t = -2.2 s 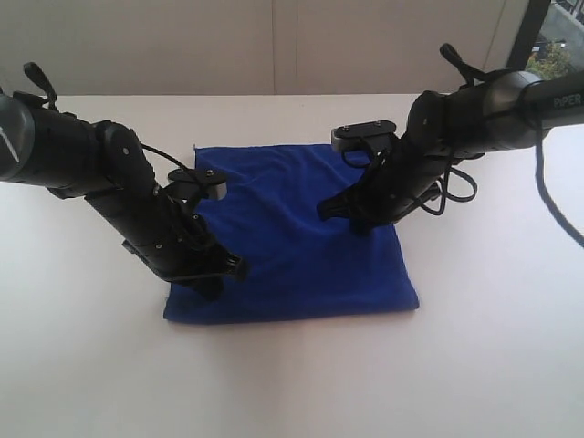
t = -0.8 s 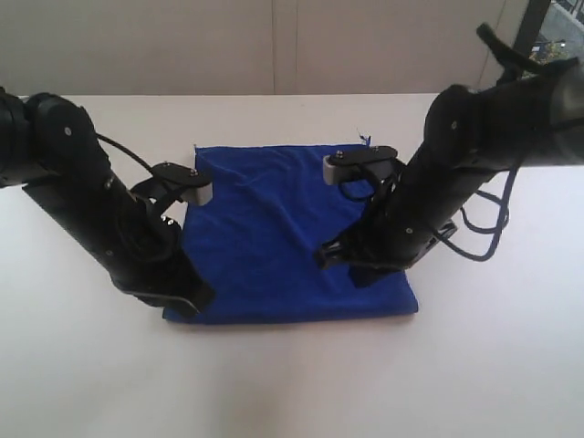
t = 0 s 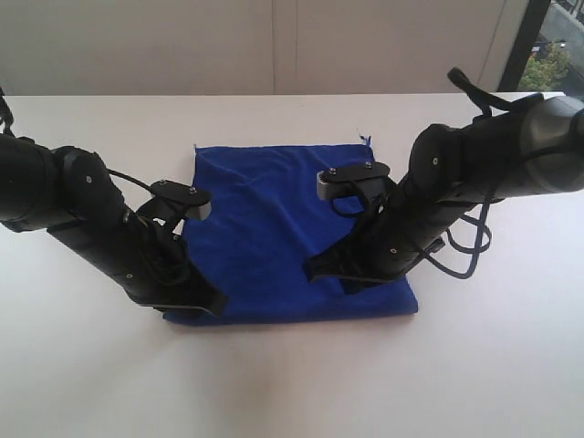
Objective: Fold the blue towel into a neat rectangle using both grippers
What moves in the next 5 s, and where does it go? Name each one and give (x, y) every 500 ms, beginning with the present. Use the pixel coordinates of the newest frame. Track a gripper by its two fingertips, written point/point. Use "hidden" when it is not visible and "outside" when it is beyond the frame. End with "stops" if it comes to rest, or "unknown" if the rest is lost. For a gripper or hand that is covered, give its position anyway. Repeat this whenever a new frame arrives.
robot's left gripper: (199, 309)/(201, 310) (197, 309)/(200, 310) (196, 312)/(199, 313) (196, 314)/(199, 315) (196, 321)/(199, 322) (196, 321)/(199, 322) (192, 321)/(195, 322) (186, 318)/(188, 319) (182, 295)/(185, 296) (167, 296)/(168, 299) (178, 303)/(178, 307)
robot's right gripper: (345, 287)/(345, 287) (350, 294)/(350, 294) (360, 300)/(360, 300) (371, 290)/(371, 290) (377, 294)/(377, 294) (403, 304)/(403, 304) (425, 306)/(426, 306) (420, 316)/(420, 316) (408, 301)/(408, 301) (437, 280)/(438, 280) (413, 324)/(417, 302)

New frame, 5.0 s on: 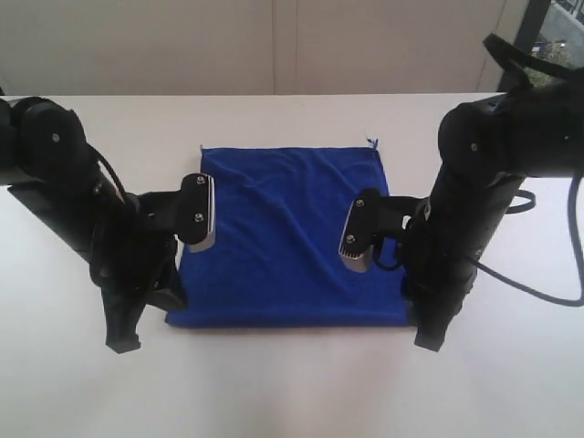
blue towel: (294, 238) (294, 238) (294, 238) (295, 240) (292, 247) (279, 272) (277, 262) (277, 233) (277, 212) (276, 217) (275, 222)
robot's left gripper: (178, 303)/(178, 307) (181, 304)/(181, 335) (183, 315)/(181, 343) (184, 324)/(184, 329) (176, 316)/(176, 320) (134, 373)/(134, 378) (145, 290)/(146, 294) (159, 173)/(161, 177) (167, 158)/(169, 162) (177, 167)/(179, 170) (172, 162)/(182, 179)
robot's right gripper: (413, 324)/(417, 302) (412, 337)/(414, 310) (410, 342)/(412, 315) (411, 333)/(412, 326) (419, 322)/(419, 321) (427, 348)/(427, 346) (421, 278)/(421, 277) (396, 163)/(397, 161) (381, 139)/(381, 138) (367, 150)/(367, 149) (368, 156)/(375, 138)

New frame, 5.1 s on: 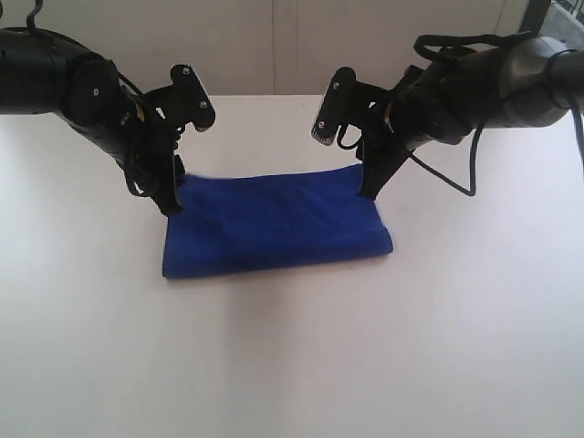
robot's left gripper: (169, 157)/(184, 184) (171, 162)/(182, 178) (172, 141)/(175, 141) (198, 189)/(201, 189) (194, 218)/(197, 218) (193, 175)/(196, 175) (190, 207)/(193, 207) (191, 207)/(193, 207) (194, 186)/(196, 186) (185, 150)/(187, 151) (182, 143)/(185, 144)
robot's right gripper: (365, 158)/(375, 134) (372, 154)/(379, 146) (380, 146)/(380, 146) (370, 191)/(371, 191) (370, 194)/(370, 194) (370, 196)/(371, 196) (364, 221)/(364, 221) (364, 235)/(364, 235) (366, 252)/(366, 252) (367, 264)/(367, 264) (366, 247)/(366, 247)

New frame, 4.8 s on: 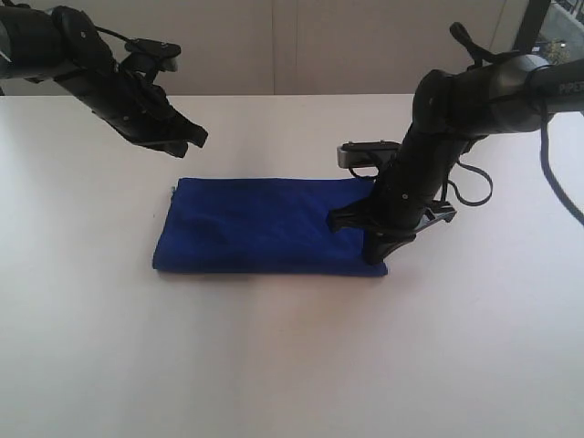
robot's left gripper: (184, 150)/(186, 151) (152, 142)/(154, 143) (80, 140)/(84, 140) outside outside outside outside stops
robot's right gripper: (368, 265)/(368, 265) (378, 202)/(379, 202) (417, 167)/(417, 167) (569, 167)/(569, 167) outside outside outside outside outside outside outside

